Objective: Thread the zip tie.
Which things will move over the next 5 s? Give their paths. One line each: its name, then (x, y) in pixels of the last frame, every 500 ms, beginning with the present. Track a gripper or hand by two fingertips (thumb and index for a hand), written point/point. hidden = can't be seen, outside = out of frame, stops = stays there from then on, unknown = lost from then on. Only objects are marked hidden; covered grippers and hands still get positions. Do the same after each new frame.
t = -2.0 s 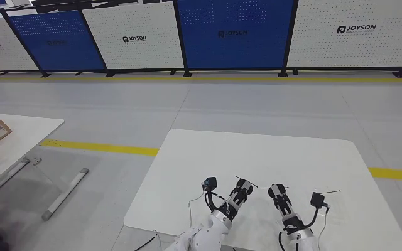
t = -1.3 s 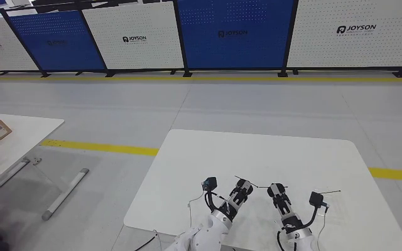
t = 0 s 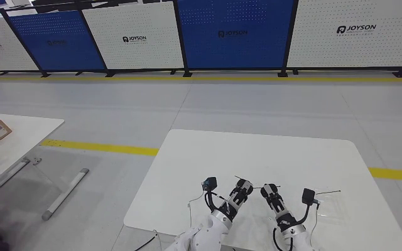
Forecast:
robot's left gripper: (249, 180)/(249, 180) (250, 181)/(250, 181) (252, 181)/(252, 181) (249, 182)/(253, 179) (252, 184)/(256, 181) (254, 182)/(255, 182) (256, 183)/(256, 183) (256, 185)/(256, 185) (247, 185)/(257, 180) (252, 182)/(255, 181) (253, 183)/(254, 182)

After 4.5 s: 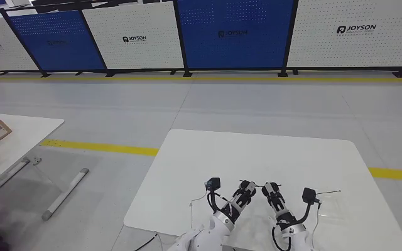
black zip tie: (250, 183) (249, 183) (248, 182) (244, 178) (242, 175) (243, 175) (245, 177) (247, 180) stops
black zip tie: (267, 186) (267, 185) (268, 184) (265, 178) (263, 172) (264, 173) (266, 176) (268, 179) stops
robot's left gripper: (252, 182)/(255, 181) (253, 183)/(254, 182) (249, 178)/(249, 178) (248, 176)/(248, 176) (244, 173)/(244, 173) (245, 172)/(245, 172) (248, 174)/(248, 174) (251, 177)/(251, 177) (252, 179)/(252, 179) stops
robot's right gripper: (266, 183)/(266, 183) (266, 183)/(266, 183) (263, 181)/(270, 187) (265, 182)/(277, 188) (267, 181)/(285, 185) (258, 183)/(285, 186) (252, 183)/(270, 182) (252, 182)/(266, 181) (257, 181)/(258, 181) (257, 182)/(257, 181) (254, 184)/(265, 182)

